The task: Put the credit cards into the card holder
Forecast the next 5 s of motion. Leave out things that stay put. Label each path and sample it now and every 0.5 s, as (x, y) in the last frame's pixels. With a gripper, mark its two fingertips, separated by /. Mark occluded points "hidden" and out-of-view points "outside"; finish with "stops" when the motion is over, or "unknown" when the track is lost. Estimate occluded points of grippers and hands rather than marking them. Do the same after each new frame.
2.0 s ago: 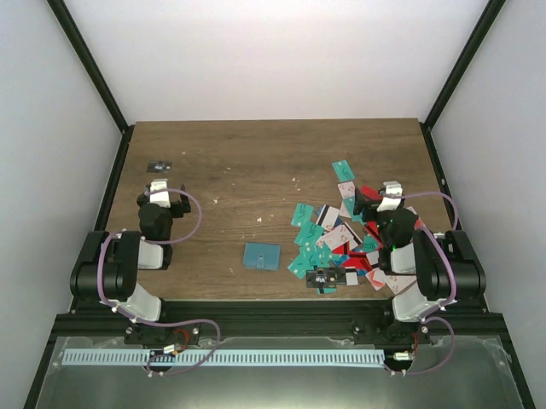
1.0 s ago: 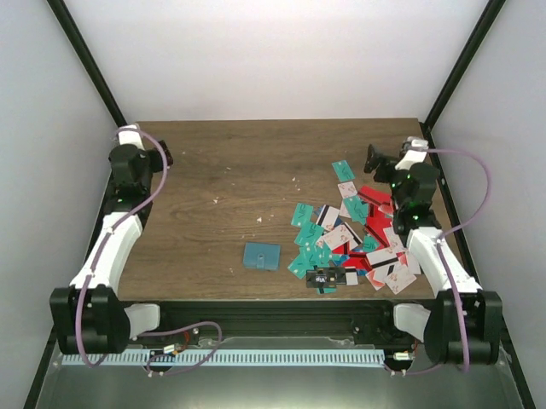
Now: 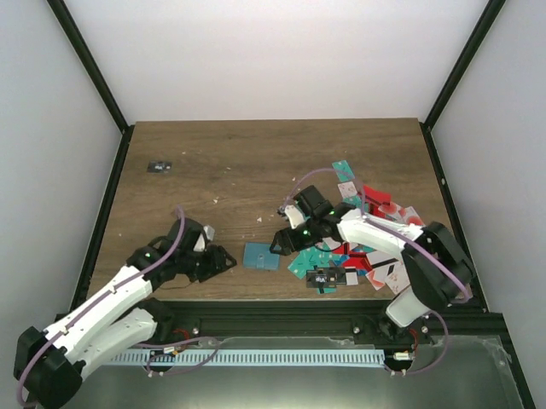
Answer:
robot's left gripper: (223, 269)/(236, 263) (243, 281)/(250, 277) (253, 265)/(261, 261) (245, 258)/(256, 254) (244, 278)/(252, 275) (244, 264)/(251, 262) (241, 251)/(250, 249) (256, 251)/(266, 250) (259, 253)/(268, 252) (260, 255)/(264, 255) (260, 255)/(261, 255)
robot's right gripper: (271, 250)/(286, 245) (270, 248)/(281, 243) (278, 267)/(288, 264) (281, 275)/(294, 273) (263, 240)/(277, 236) (270, 264)/(282, 262) (273, 264)/(286, 264) (280, 253)/(293, 254) (284, 253)/(296, 254) (282, 252)/(295, 253) (277, 251)/(289, 253)

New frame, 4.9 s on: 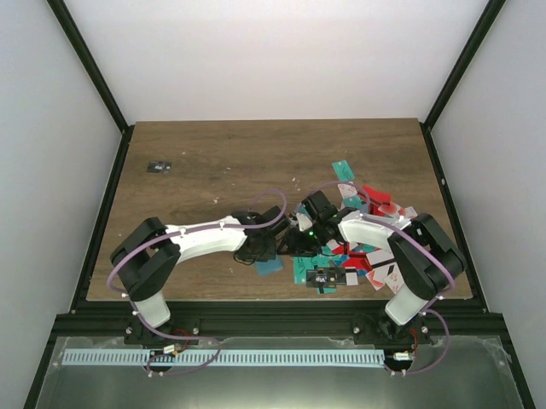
blue card holder: (267, 256) (271, 256) (270, 255) (266, 255) (262, 255) (259, 256) (254, 255) (250, 255) (247, 256) (255, 255) (259, 255)
robot's left gripper: (261, 255)/(262, 255) (258, 249)/(259, 249) (259, 242)/(259, 242) (258, 241)/(258, 241) (256, 239)/(257, 239) (254, 238)/(254, 238) (231, 240)/(231, 240) (219, 247)/(219, 247) (216, 265)/(216, 265) (227, 263)/(228, 263) (229, 261)/(233, 260)
robot's right gripper: (278, 251)/(290, 253) (272, 251)/(284, 252) (265, 250)/(279, 250) (270, 250)/(285, 250) (279, 247)/(295, 246) (274, 246)/(289, 245) (256, 249)/(267, 251) (253, 254)/(264, 257) (248, 252)/(257, 256) (245, 252)/(253, 256) (246, 259)/(250, 261)

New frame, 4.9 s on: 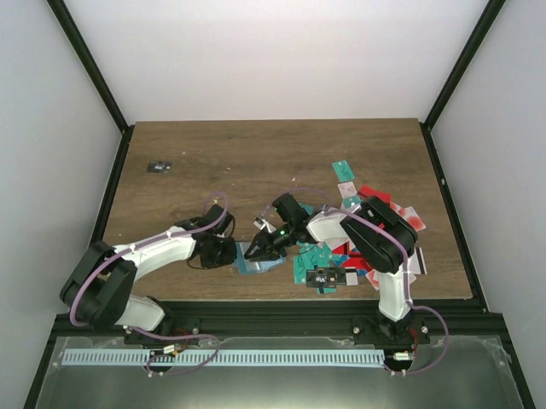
black VIP card: (321, 279) (321, 279) (321, 279) (321, 279) (321, 279) (321, 279) (322, 280) (324, 283) (327, 288) (330, 293) (333, 296)
robot's left gripper: (231, 261)/(233, 260) (222, 244)/(236, 241) (240, 241)/(252, 237) (248, 241)/(259, 238) (275, 245)/(286, 245) (310, 265)/(321, 268) (311, 269)/(322, 272) (314, 271)/(324, 276) (318, 281)/(327, 286) (322, 288)/(330, 291) (322, 294)/(329, 296)
robot's right gripper: (245, 257)/(250, 260) (246, 260)/(251, 262) (247, 256)/(254, 258) (254, 252)/(262, 253) (289, 251)/(304, 254) (322, 274)/(344, 283) (326, 282)/(350, 293) (325, 286)/(349, 298) (327, 295)/(349, 306) (327, 299)/(343, 310) (328, 301)/(340, 309)

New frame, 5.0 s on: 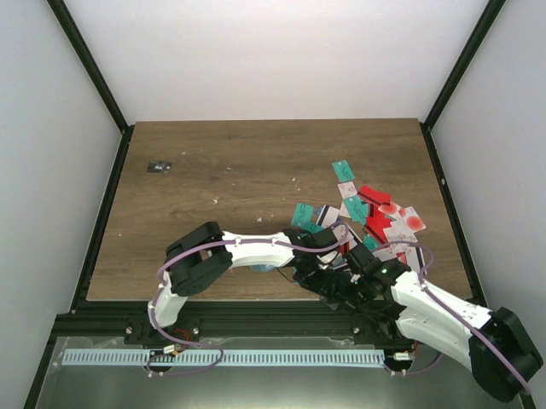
black VIP card: (333, 296) (333, 296) (334, 297) (333, 297) (333, 297) (335, 296) (331, 276) (320, 252) (308, 231) (307, 228) (304, 224)
robot's left gripper: (322, 293)/(329, 296) (323, 298)/(329, 300) (321, 295)/(329, 298) (328, 281)/(338, 287) (330, 279)/(339, 285) (334, 287)/(335, 288) (336, 266)/(337, 266) (312, 228)/(312, 228) (304, 222)/(304, 222) (302, 221)/(303, 221) (293, 228)/(298, 228)
robot's right gripper: (328, 301)/(340, 309) (329, 301)/(339, 308) (332, 294)/(343, 302) (337, 293)/(341, 295) (339, 296)/(339, 297) (338, 297)/(338, 297) (330, 274)/(333, 276) (300, 240)/(320, 245) (306, 225)/(314, 226) (305, 227)/(305, 227) (302, 221)/(302, 221)

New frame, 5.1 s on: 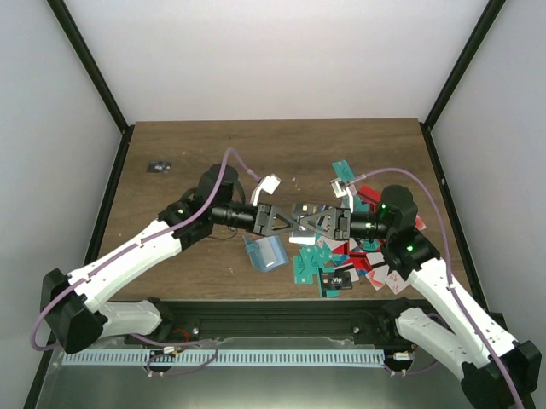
blue card holder: (266, 254) (266, 254) (266, 254) (264, 254) (255, 256) (253, 256) stops
black VIP card: (304, 223) (298, 224) (266, 244) (248, 255) (240, 256) (243, 254) (244, 254) (243, 257) (241, 260) (243, 258) (258, 236)
robot's left gripper: (295, 226)/(298, 227) (295, 223)/(295, 223) (262, 245)/(262, 245) (245, 257)/(246, 257) (237, 259)/(238, 259) (242, 253)/(242, 253) (241, 259)/(241, 259) (240, 263)/(240, 263) (240, 263)/(240, 263) (240, 262)/(240, 262) (257, 237)/(257, 237)
robot's right gripper: (301, 221)/(301, 221) (297, 220)/(299, 221) (291, 227)/(300, 231) (280, 235)/(291, 237) (274, 247)/(285, 249) (269, 250)/(278, 252) (268, 255)/(275, 257) (266, 254)/(274, 257) (262, 256)/(268, 259) stops

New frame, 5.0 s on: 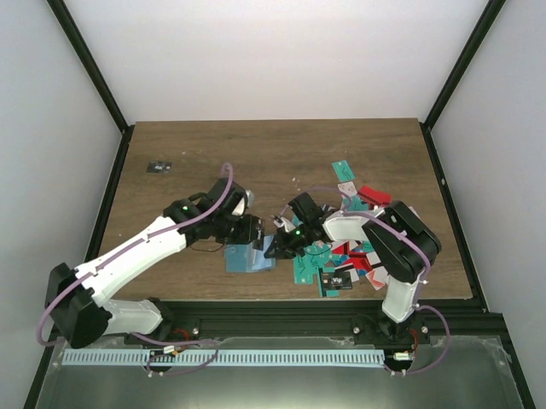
black VIP card: (258, 235) (258, 245) (254, 253) (253, 253) (255, 251) (256, 253) (258, 254) (257, 254) (260, 255) (264, 256) (265, 256)
robot's left gripper: (256, 235)/(257, 235) (261, 246)/(261, 246) (248, 254)/(248, 254) (250, 254)/(251, 254) (253, 251)/(254, 251) (253, 254)/(254, 253) (255, 255)/(256, 255) (254, 254)/(255, 254) (257, 257)/(257, 256) (260, 257)/(261, 257) (262, 257)/(262, 257)
robot's right gripper: (265, 256)/(267, 257) (267, 255)/(269, 255) (270, 257)/(271, 258) (271, 259)/(280, 261) (276, 256)/(283, 256) (278, 261)/(282, 261) stops

